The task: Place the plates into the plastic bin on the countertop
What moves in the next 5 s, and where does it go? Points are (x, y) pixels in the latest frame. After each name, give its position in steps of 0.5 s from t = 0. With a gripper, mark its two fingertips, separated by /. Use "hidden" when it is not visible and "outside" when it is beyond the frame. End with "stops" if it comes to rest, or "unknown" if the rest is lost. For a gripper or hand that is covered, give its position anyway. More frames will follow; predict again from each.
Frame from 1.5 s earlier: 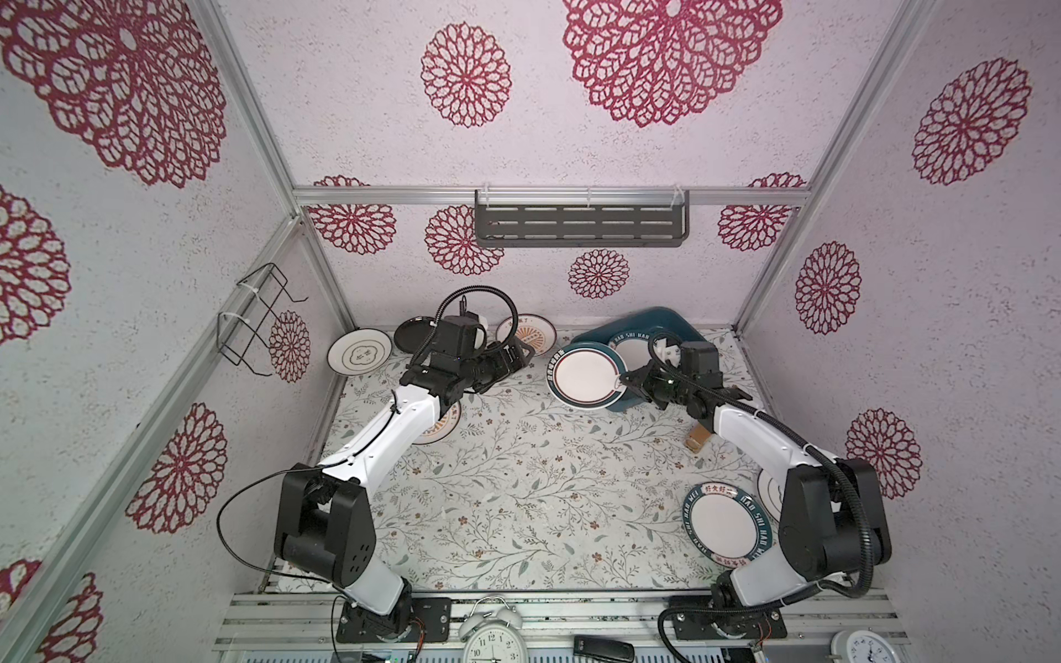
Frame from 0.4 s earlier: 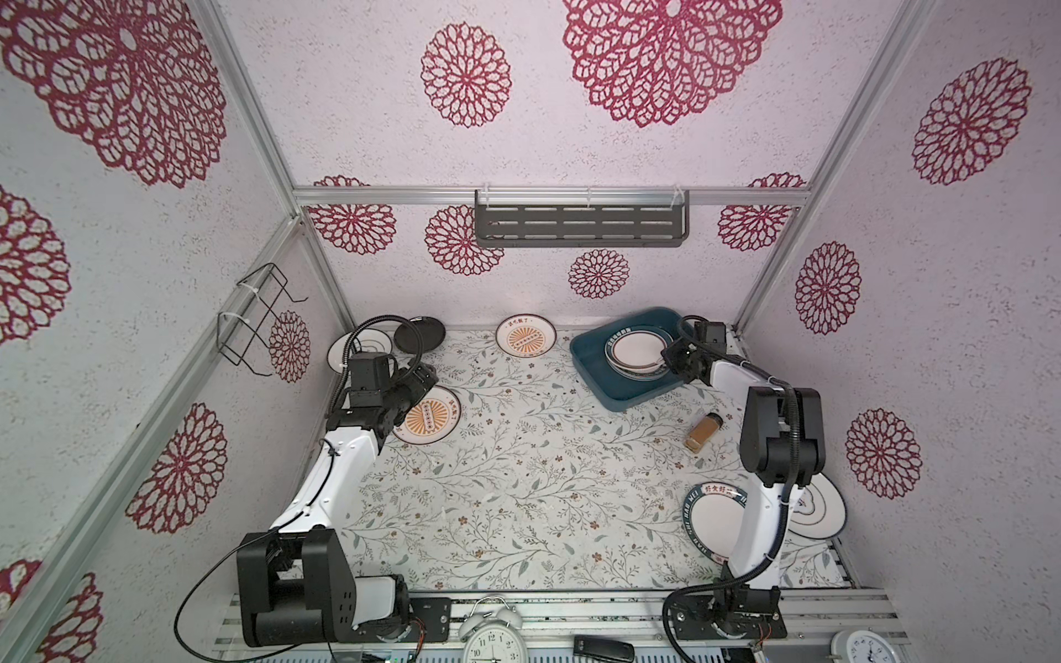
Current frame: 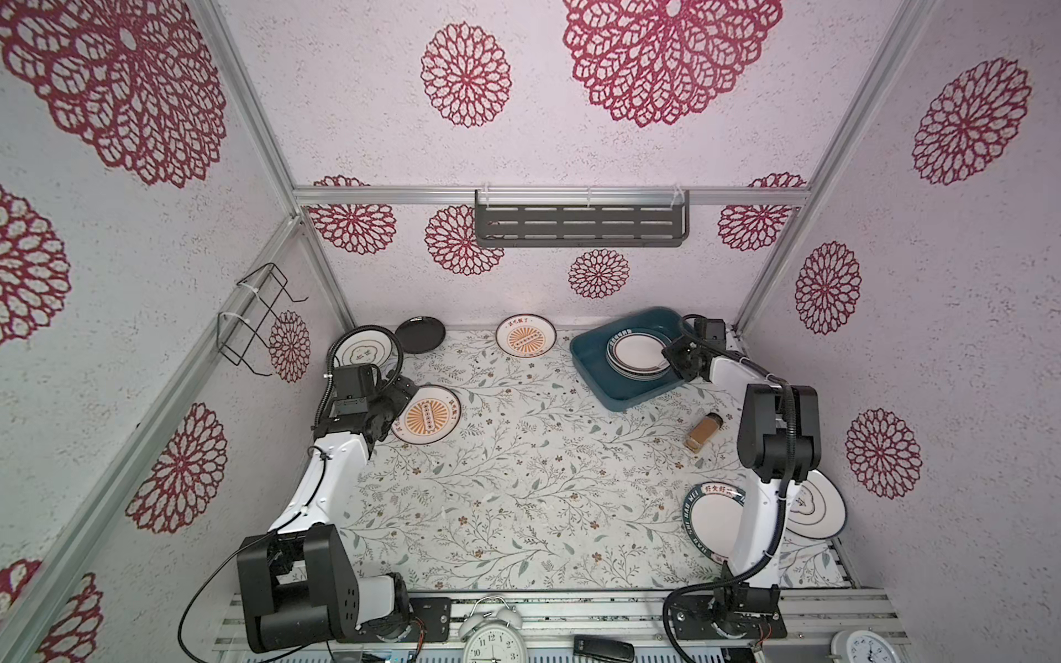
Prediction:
orange sunburst plate: (426, 414) (426, 414) (426, 414) (426, 414) (429, 408) (428, 402) (453, 365) (524, 378) (564, 396) (568, 392) (570, 385)
robot's left gripper: (388, 416)/(411, 382) (384, 435)/(406, 400) (388, 454)/(407, 418) (399, 448)/(410, 423) (407, 433)/(410, 425) (408, 426)/(409, 424) (427, 382)/(428, 380) (493, 389)/(494, 387) (529, 402)/(531, 400) (533, 397)/(534, 396) (536, 391)/(538, 389)
robot's right gripper: (664, 349)/(673, 362) (664, 339)/(682, 363) (640, 317)/(664, 340) (612, 312)/(636, 332) (590, 302)/(614, 320) (591, 310)/(615, 328) (602, 340)/(625, 358) (601, 366)/(620, 383) (598, 384)/(613, 396) (605, 402)/(615, 411) (606, 398)/(607, 400)

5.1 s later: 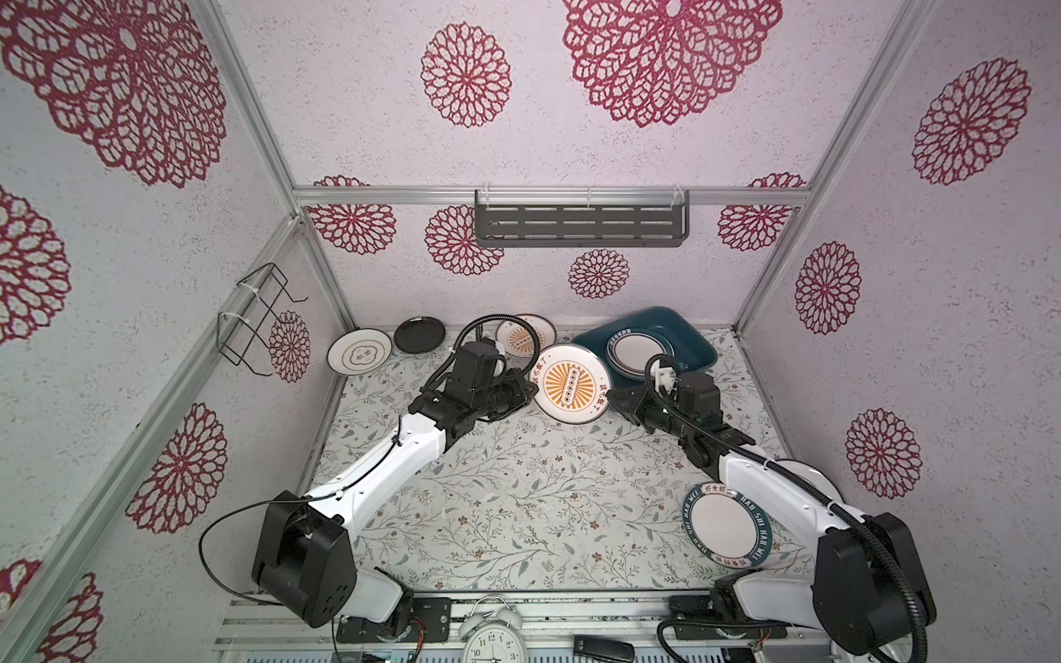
orange sunburst plate: (570, 383) (593, 370) (614, 359) (625, 355) (635, 352) stops
orange sunburst plate: (526, 335) (526, 335) (526, 335) (526, 335) (526, 335) (526, 335) (526, 335) (526, 335) (526, 335) (531, 331) (553, 331)
robot's left gripper: (536, 390)/(539, 389) (518, 378)/(540, 364) (484, 363)/(513, 342) (473, 354)/(501, 332) (469, 354)/(494, 332) (483, 368)/(502, 344) (493, 364)/(506, 340) (507, 354)/(512, 338) (507, 351)/(508, 349) (498, 350)/(498, 348) (532, 343)/(533, 341)
robot's right gripper: (606, 395)/(607, 396) (608, 383)/(609, 385) (656, 365)/(657, 366) (672, 358)/(673, 359) (672, 359)/(673, 360) (668, 343)/(678, 361) (658, 343)/(675, 365) (665, 329)/(684, 352) (668, 338)/(692, 366) (668, 350)/(695, 377) (648, 352)/(669, 375)

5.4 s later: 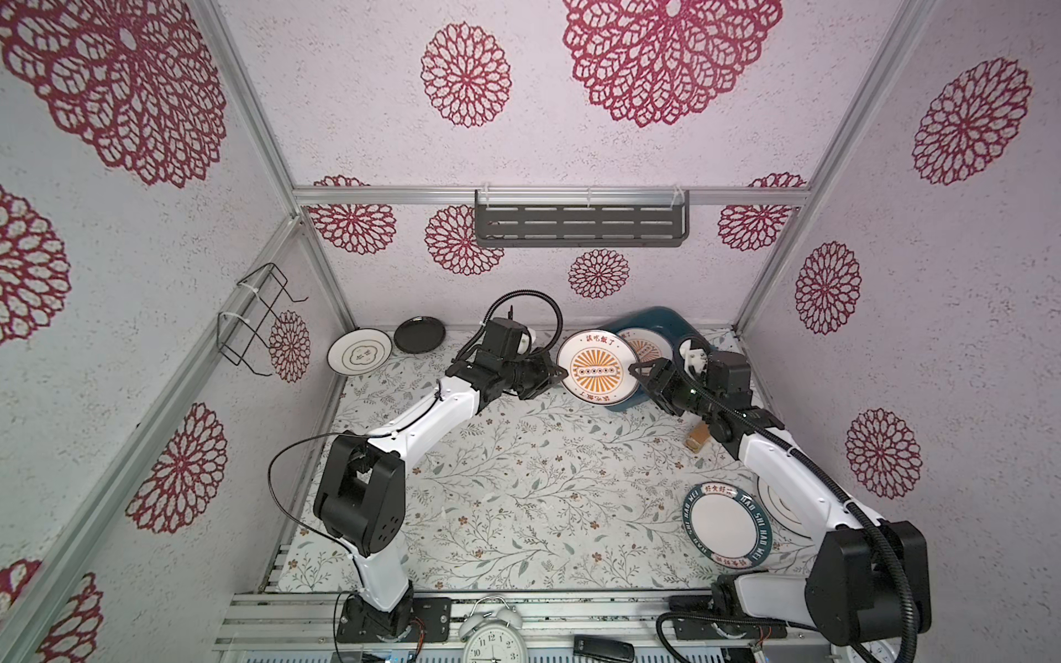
orange sunburst plate: (597, 366) (597, 373) (600, 374) (601, 378) (615, 371) (628, 363) (636, 355) stops
robot's left gripper: (564, 374)/(566, 373) (565, 385)/(567, 383) (567, 377)/(569, 376) (546, 374)/(569, 362) (482, 367)/(517, 347) (470, 357)/(506, 337) (474, 346)/(506, 328) (464, 352)/(494, 333) (453, 348)/(482, 329) stops
robot's right gripper: (630, 367)/(644, 384) (637, 389)/(642, 395) (636, 389)/(637, 390) (637, 396)/(637, 397) (641, 390)/(642, 391) (667, 374)/(668, 375) (671, 364)/(672, 366) (666, 363)/(667, 365) (668, 354)/(668, 355) stops

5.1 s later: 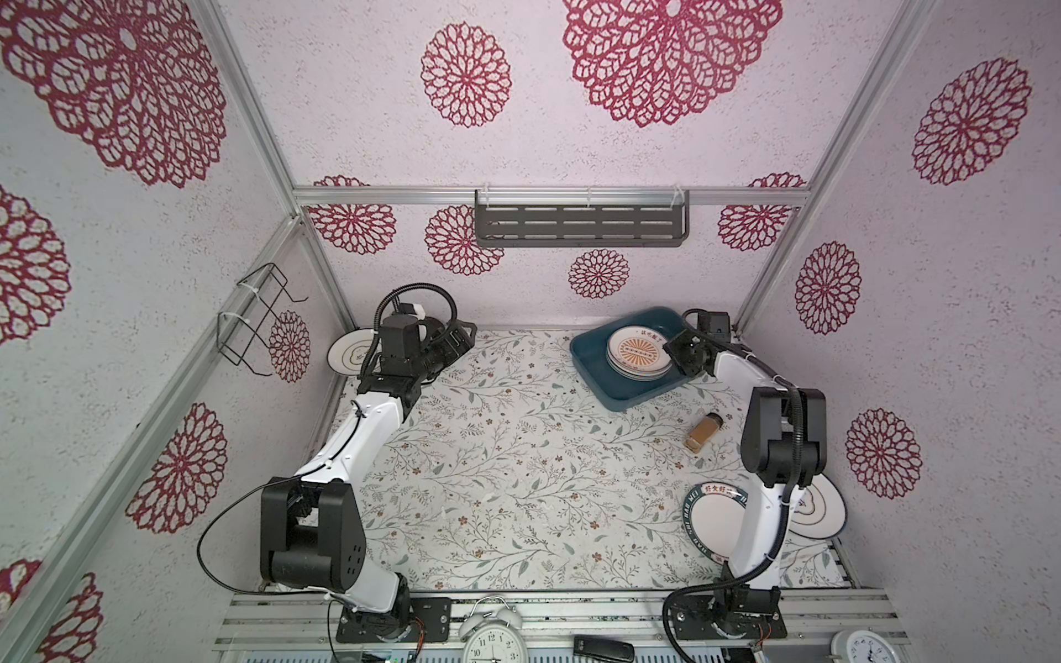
white plate with thin dark rings: (360, 351) (360, 351) (360, 351) (360, 351) (360, 351) (360, 350) (361, 348) (363, 352) (365, 365) (374, 393) (412, 395)
robot's left gripper: (449, 349)/(474, 327) (444, 356)/(467, 330) (415, 396)/(431, 362) (386, 411)/(391, 375) (374, 394)/(375, 361) (371, 380)/(369, 354) (369, 373)/(367, 362) (368, 370)/(368, 368) (370, 389)/(369, 387) (379, 423)/(378, 421) (410, 425)/(410, 423)
robot's right gripper: (665, 345)/(675, 358) (656, 333)/(674, 357) (618, 311)/(639, 332) (584, 312)/(603, 331) (571, 312)/(590, 330) (570, 306)/(590, 325) (570, 307)/(591, 327) (571, 311)/(592, 331) (579, 327)/(602, 348) (589, 336)/(612, 356) (599, 357)/(624, 378)

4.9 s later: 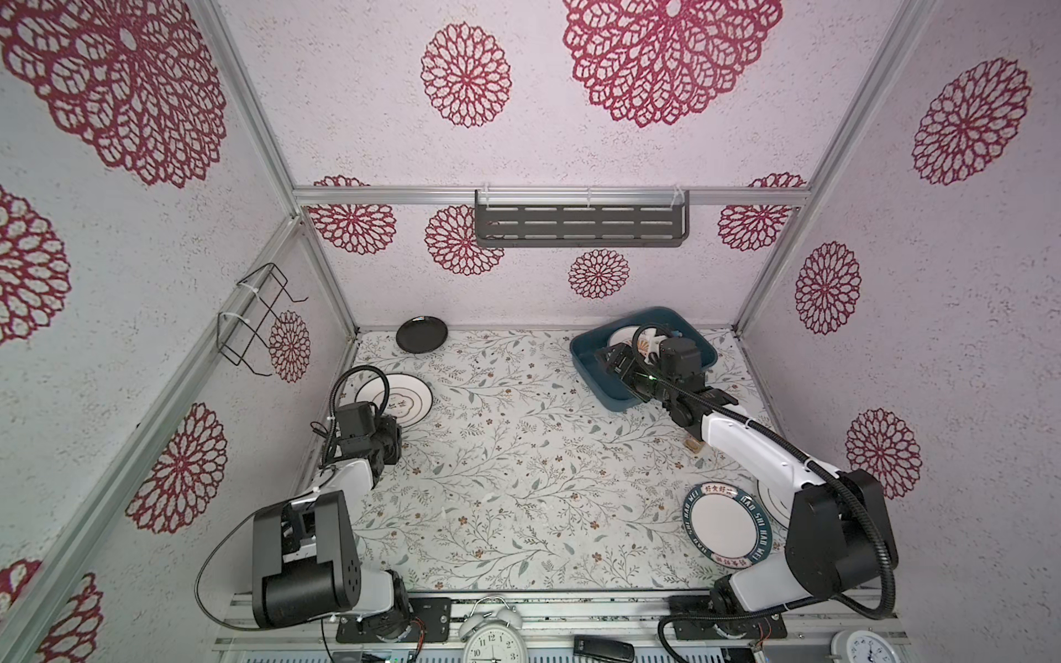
white plate with thin dark rings: (395, 401) (465, 379) (532, 367) (550, 373) (557, 373) (566, 373) (603, 353) (642, 343) (648, 337) (645, 341) (643, 344)
robot's left gripper: (398, 429)/(398, 426) (460, 407)/(460, 405) (514, 398)/(515, 396) (529, 400)/(530, 398) (530, 400)/(536, 391) (498, 381)/(522, 358) (497, 364)/(528, 347) (485, 349)/(521, 337) (452, 344)/(486, 327) stops
robot's right gripper: (597, 353)/(622, 374) (595, 374)/(618, 394) (584, 374)/(600, 390) (582, 376)/(591, 385) (588, 382)/(589, 384) (598, 379)/(599, 381) (634, 364)/(635, 366) (669, 356)/(670, 357) (673, 348)/(674, 350) (669, 349)/(670, 351) (666, 355)/(667, 357)

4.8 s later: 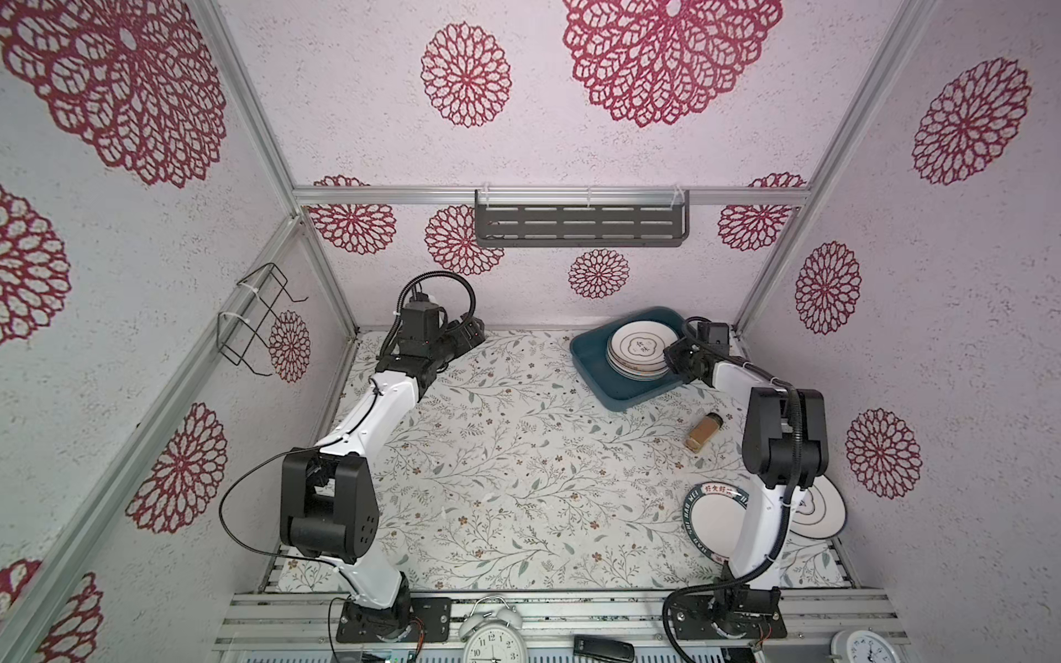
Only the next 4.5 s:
robot's left gripper: (451, 343)/(481, 323) (455, 341)/(484, 321) (454, 341)/(482, 321) (432, 346)/(456, 320) (416, 357)/(432, 327) (437, 353)/(455, 325) (491, 337)/(516, 317) (537, 372)/(568, 360) (549, 385)/(584, 376) (551, 376)/(587, 368)
robot's right gripper: (667, 354)/(668, 356) (663, 351)/(666, 358) (658, 346)/(670, 366) (653, 325)/(672, 352) (626, 315)/(648, 340) (663, 344)/(689, 373) (704, 419)/(730, 457) (719, 486)/(748, 530) (756, 503)/(777, 552) (753, 511)/(770, 560)

